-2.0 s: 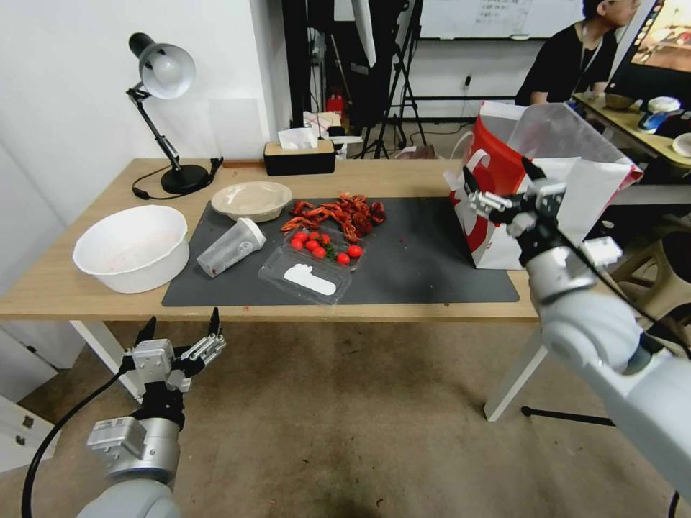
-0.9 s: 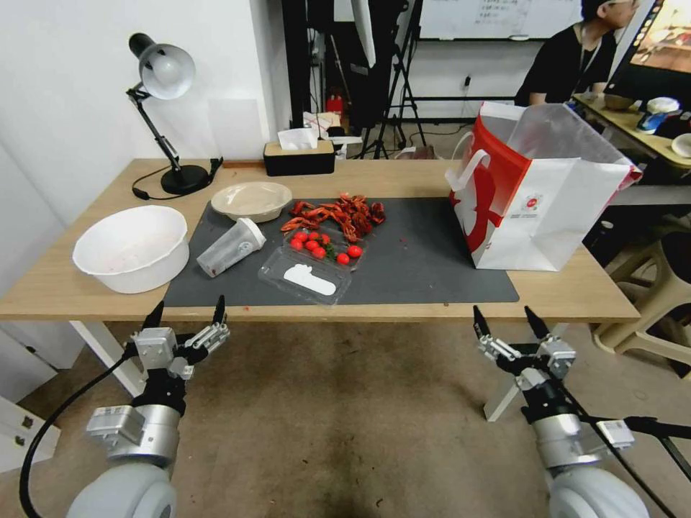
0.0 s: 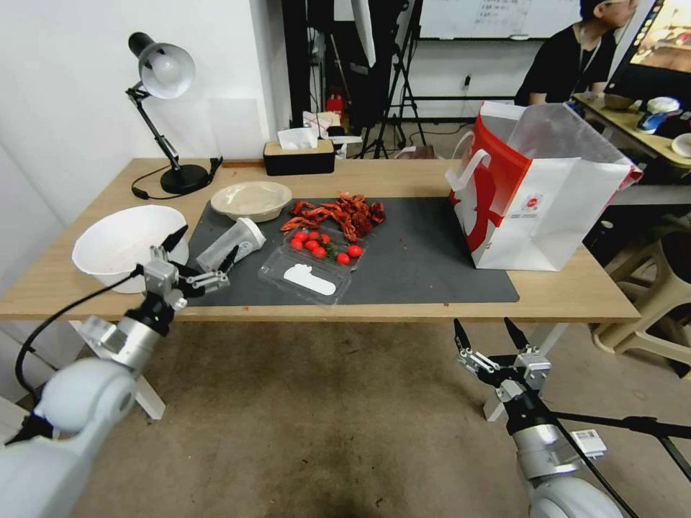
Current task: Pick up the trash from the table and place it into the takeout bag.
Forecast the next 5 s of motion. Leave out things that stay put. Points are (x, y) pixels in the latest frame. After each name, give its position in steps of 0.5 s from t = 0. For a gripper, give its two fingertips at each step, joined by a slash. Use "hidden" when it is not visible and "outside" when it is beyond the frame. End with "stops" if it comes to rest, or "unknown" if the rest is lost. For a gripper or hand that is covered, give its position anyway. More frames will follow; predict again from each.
clear plastic cup: (232, 247) (232, 247) (232, 247) (232, 247) (232, 247) (232, 247) (235, 246) (241, 241) (268, 196) (315, 141) (408, 107)
robot's left gripper: (187, 224)/(235, 245) (192, 216)/(234, 245) (203, 231)/(237, 263) (195, 239)/(230, 267) (200, 240)/(235, 264) (208, 246)/(240, 271) (213, 247)/(243, 268) (223, 252)/(236, 261) (259, 209)/(262, 211) (321, 158)/(322, 158) (411, 125)/(412, 126)
robot's right gripper: (504, 319)/(455, 321) (494, 312)/(446, 316) (494, 312)/(446, 317) (490, 310)/(443, 315) (492, 311)/(445, 316) (495, 312)/(448, 316) (499, 310)/(451, 314) (498, 310)/(451, 314) (498, 310)/(451, 315) (499, 310)/(452, 314) (507, 312)/(458, 314)

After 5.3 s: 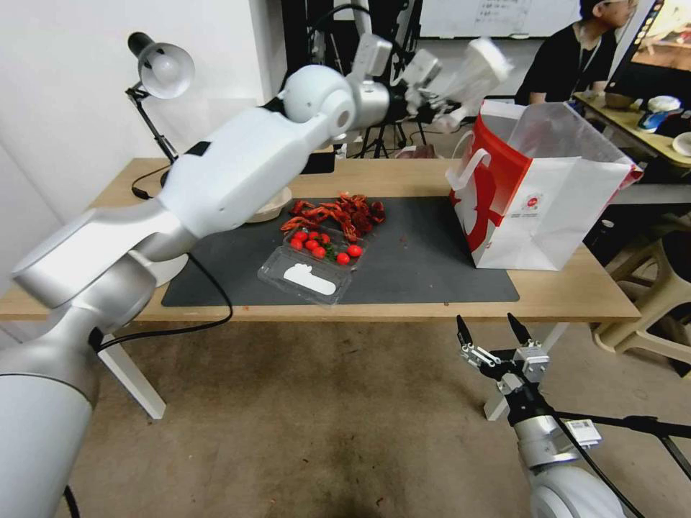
clear plastic cup: (470, 84) (534, 70) (545, 79) hidden hidden hidden hidden hidden hidden hidden hidden
robot's left gripper: (462, 101)/(463, 102) (527, 86)/(528, 86) (528, 92)/(529, 93) (521, 100)/(529, 111) (515, 86)/(541, 118) (473, 84)/(513, 116) (388, 96)/(434, 113) (358, 108)/(406, 120) (311, 141)/(359, 147) (228, 203)/(279, 204) (203, 249)/(254, 247)
robot's right gripper: (508, 315)/(459, 318) (515, 319)/(466, 321) (520, 322)/(471, 323) (523, 323)/(474, 324) (522, 323)/(473, 324) (520, 323)/(471, 324) (516, 322)/(467, 324) (515, 321)/(466, 323) (520, 322)/(470, 323) (518, 318)/(468, 320) (518, 315)/(468, 318)

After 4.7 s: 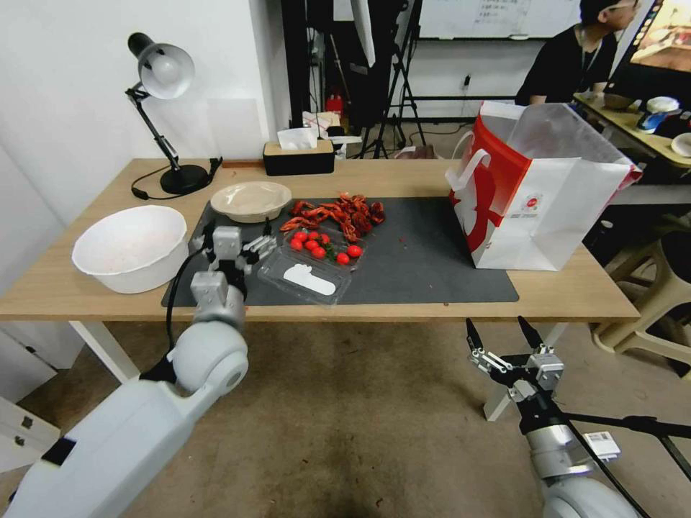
robot's left gripper: (214, 222)/(266, 221) (205, 268)/(256, 266) (202, 278)/(253, 276) (201, 287)/(252, 284) (200, 271)/(249, 267) (223, 240)/(264, 225) (241, 229)/(275, 206) (240, 223)/(270, 198) (230, 219)/(258, 192) (233, 218)/(251, 199) (235, 207)/(238, 204)

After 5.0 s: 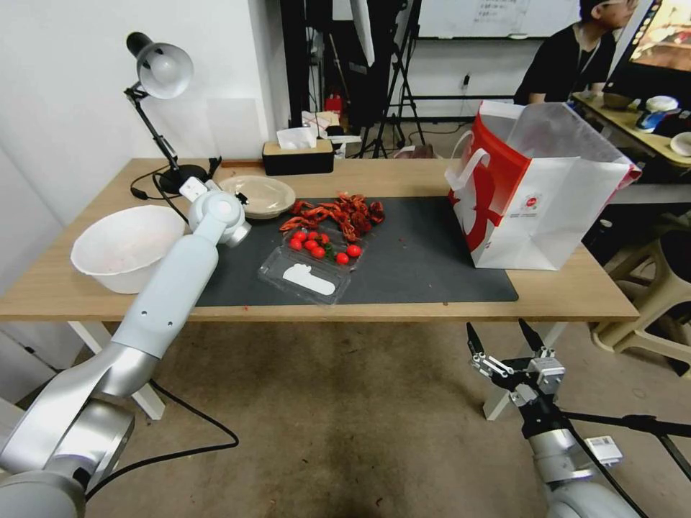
beige paper bowl: (255, 196) (270, 161) (340, 79) (432, 60) (509, 57) hidden hidden hidden hidden hidden hidden
robot's left gripper: (235, 207)/(238, 204) (248, 159)/(249, 158) (314, 79)/(315, 79) (402, 56)/(403, 56) (506, 44)/(508, 44) (533, 70)/(541, 72) (511, 65)/(554, 77) (448, 91)/(502, 104) (364, 142)/(412, 152) (295, 186)/(339, 197) (252, 230)/(295, 241)
robot's right gripper: (519, 321)/(469, 325) (518, 319)/(468, 323) (523, 320)/(472, 323) (525, 322)/(474, 325) (530, 325)/(479, 327) stops

